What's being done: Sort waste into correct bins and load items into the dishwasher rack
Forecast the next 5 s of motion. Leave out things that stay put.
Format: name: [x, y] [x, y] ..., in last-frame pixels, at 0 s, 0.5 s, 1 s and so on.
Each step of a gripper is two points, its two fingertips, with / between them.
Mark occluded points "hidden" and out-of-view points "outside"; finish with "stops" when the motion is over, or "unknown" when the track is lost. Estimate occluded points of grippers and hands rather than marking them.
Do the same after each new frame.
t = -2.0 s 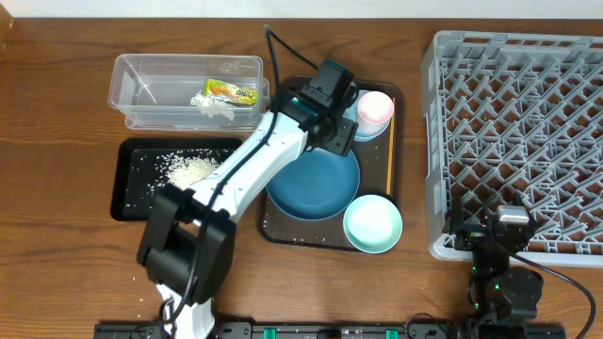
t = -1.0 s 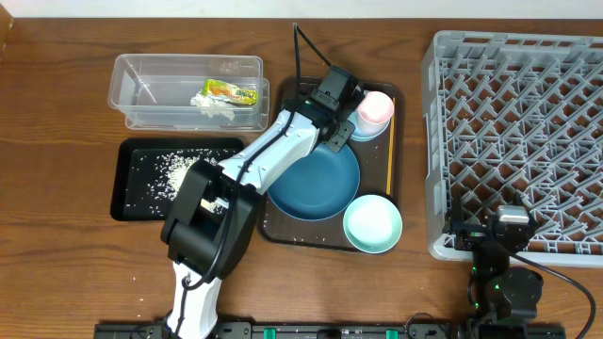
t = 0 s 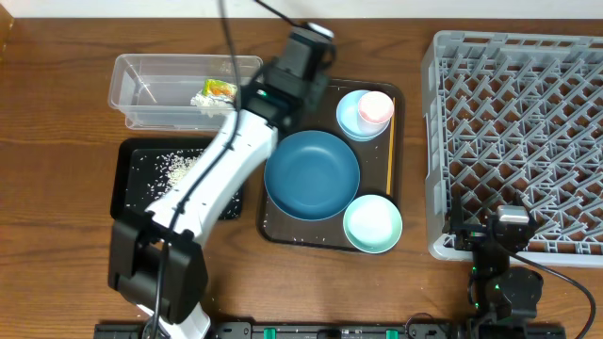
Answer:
robot's left gripper: [291, 68]/[293, 68] [198, 50]/[202, 49] [180, 79]/[209, 68] [141, 87]/[183, 69] [81, 149]/[119, 114] [78, 171]/[114, 134] stops
robot's right gripper: [457, 190]/[512, 193] [457, 190]/[512, 193] [457, 190]/[512, 193] [457, 190]/[512, 193] [457, 190]/[512, 193] [457, 190]/[512, 193] [457, 190]/[512, 193] [457, 190]/[512, 193] [452, 189]/[506, 191] [416, 208]/[427, 200] [420, 219]/[426, 198]

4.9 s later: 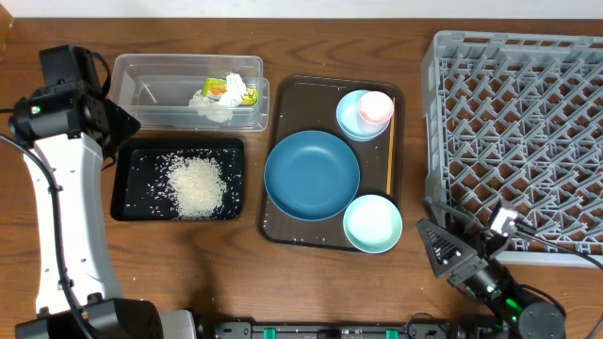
mint green bowl: [372, 224] [372, 224] [372, 224] [372, 224] [372, 224] [372, 224] [373, 223] [422, 171] [492, 94] [519, 53] [509, 61]
robot's right gripper: [421, 220]/[425, 199] [397, 192]/[421, 184] [335, 212]/[381, 190] [337, 239]/[377, 218] [327, 242]/[356, 227] [341, 240]/[352, 236] [350, 239]/[350, 239] [372, 197]/[372, 197] [484, 91]/[484, 91] [497, 50]/[497, 50] [470, 64]/[470, 64]

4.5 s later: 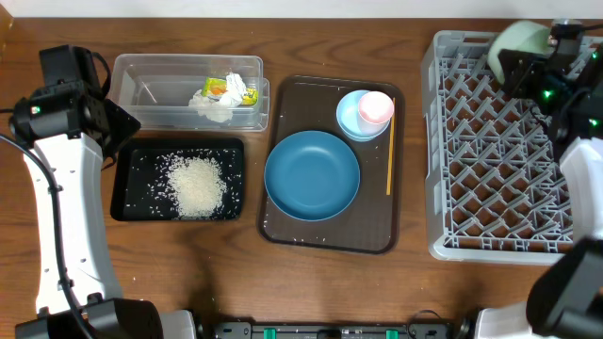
mint green bowl: [519, 53] [509, 61] [500, 70] [490, 78] [495, 82] stops
robot's right gripper: [497, 50]/[497, 50] [470, 64]/[470, 64] [487, 72]/[488, 72] [514, 73]/[517, 77] [529, 55]/[542, 68] [508, 56]/[510, 56] [509, 74]/[509, 74] [512, 86]/[512, 86] [531, 51]/[531, 51] [509, 74]/[509, 74] [505, 93]/[505, 93]

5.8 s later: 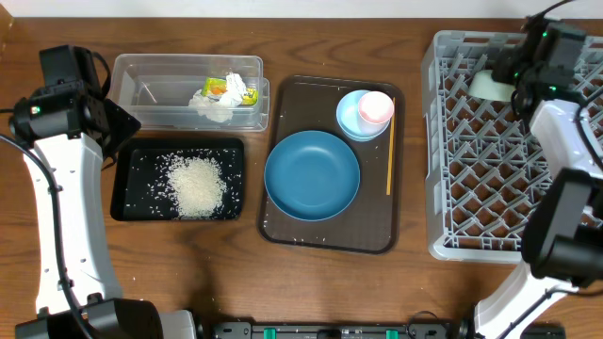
dark blue plate: [312, 175] [312, 175] [312, 175] [312, 175] [312, 175] [312, 175] [312, 175] [316, 176] [363, 158] [469, 110] [576, 62]
robot's right gripper: [509, 54]/[509, 54] [504, 71]/[504, 71] [500, 88]/[500, 88] [476, 70]/[490, 72] [326, 120]/[357, 103] [267, 199]/[293, 180] [269, 217]/[284, 205] [278, 208]/[278, 208] [343, 154]/[343, 154] [523, 102]/[523, 102] [560, 54]/[560, 54]

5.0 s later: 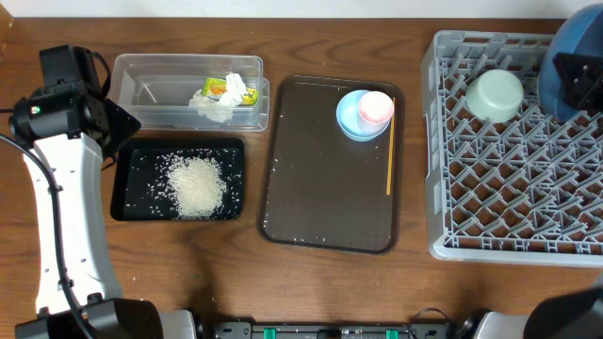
dark blue plate: [576, 62] [572, 58] [575, 81] [583, 99] [584, 118] [584, 132] stops
pink cup: [375, 111] [375, 111] [375, 111] [375, 111] [375, 111] [375, 111] [375, 111] [375, 111] [375, 111] [395, 100] [423, 98]
robot's right gripper: [560, 54]/[560, 54] [569, 66]/[569, 66] outside/[601, 82] outside outside [513, 28]/[543, 35] [352, 68]/[374, 62] [346, 96]/[370, 89] [352, 114]/[363, 111] [361, 97]/[361, 97] [458, 83]/[458, 83]

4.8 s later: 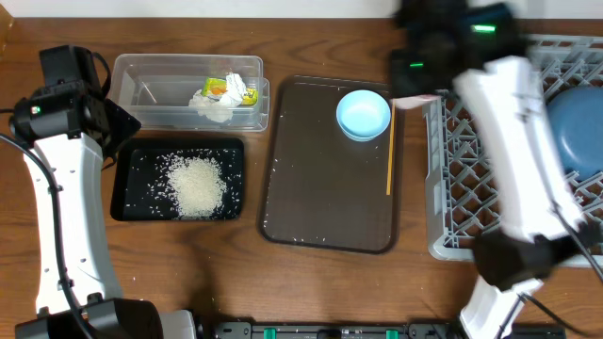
pink cup: [415, 89] [434, 112] [454, 135] [471, 153] [472, 153] [474, 152] [476, 152] [482, 161] [492, 178] [492, 178] hidden
robot's right gripper: [407, 83]/[407, 83] [483, 95]/[483, 95] [483, 133]/[483, 133] [487, 148]/[487, 148] [490, 145]/[490, 145] [488, 149]/[488, 149] [491, 151]/[491, 151] [506, 163]/[506, 163] [544, 182]/[546, 185] [486, 150]/[502, 157] [353, 115]/[399, 103]

